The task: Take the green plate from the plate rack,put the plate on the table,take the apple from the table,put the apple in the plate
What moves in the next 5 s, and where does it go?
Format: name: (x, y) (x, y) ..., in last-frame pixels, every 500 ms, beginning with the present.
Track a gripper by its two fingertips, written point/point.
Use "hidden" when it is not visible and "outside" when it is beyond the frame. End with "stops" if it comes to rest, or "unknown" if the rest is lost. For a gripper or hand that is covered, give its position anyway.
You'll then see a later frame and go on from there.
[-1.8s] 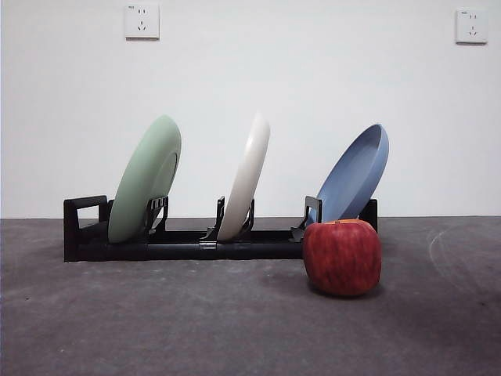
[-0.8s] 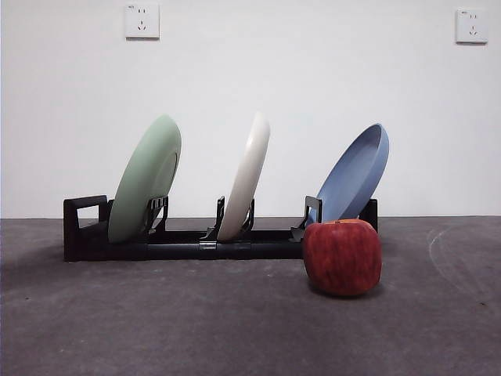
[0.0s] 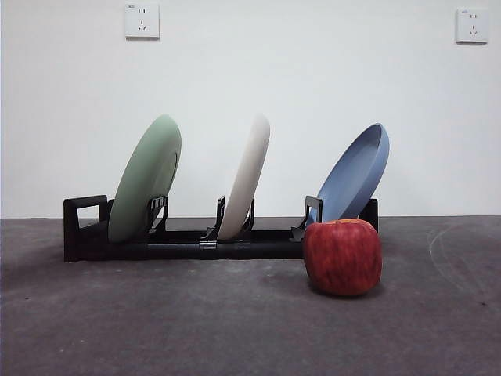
green plate: (146, 179) (146, 179) (146, 179) (145, 176) (155, 99) (148, 18) (88, 12) (45, 78) (100, 202) (120, 277) (121, 284)
left gripper: outside (128, 89)/(181, 60) (135, 130)/(188, 106) (154, 135)/(179, 127) outside outside outside outside (150, 166)/(165, 175) (170, 280)/(184, 294) (152, 297)/(182, 319)

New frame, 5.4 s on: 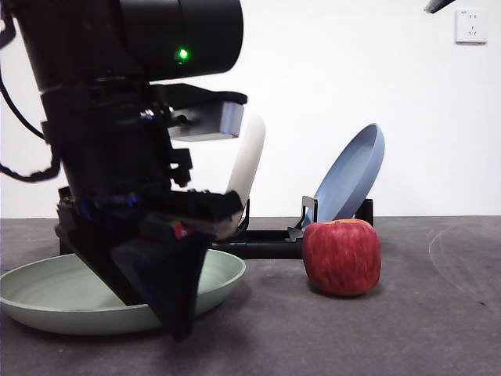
red apple: (342, 257) (342, 257) (342, 257) (342, 257) (348, 256) (314, 189) (213, 69) (147, 94) (141, 226) (138, 243) (127, 242)
right gripper: (366, 0)/(427, 11) (413, 3)/(480, 25) (319, 134)/(398, 147) (297, 236)/(376, 223) (313, 257)/(382, 240) (289, 186)/(350, 182) (189, 57)/(248, 77) (119, 86)/(184, 105) (106, 226)/(182, 224) (103, 245)/(181, 236) (92, 243)/(169, 237)

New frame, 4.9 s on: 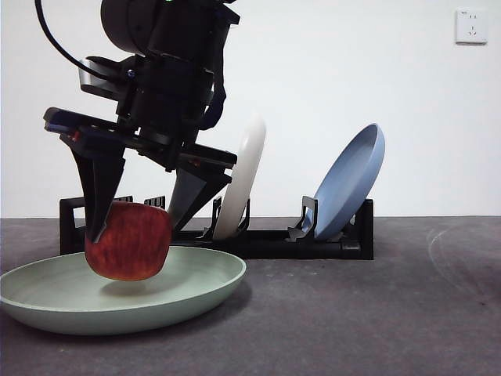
red apple: (128, 240) (121, 255) (111, 258) stops
right gripper: (93, 241)/(170, 235) (86, 255)/(164, 249) (102, 246)/(204, 239) (158, 38)/(250, 44) outside outside outside outside outside outside outside

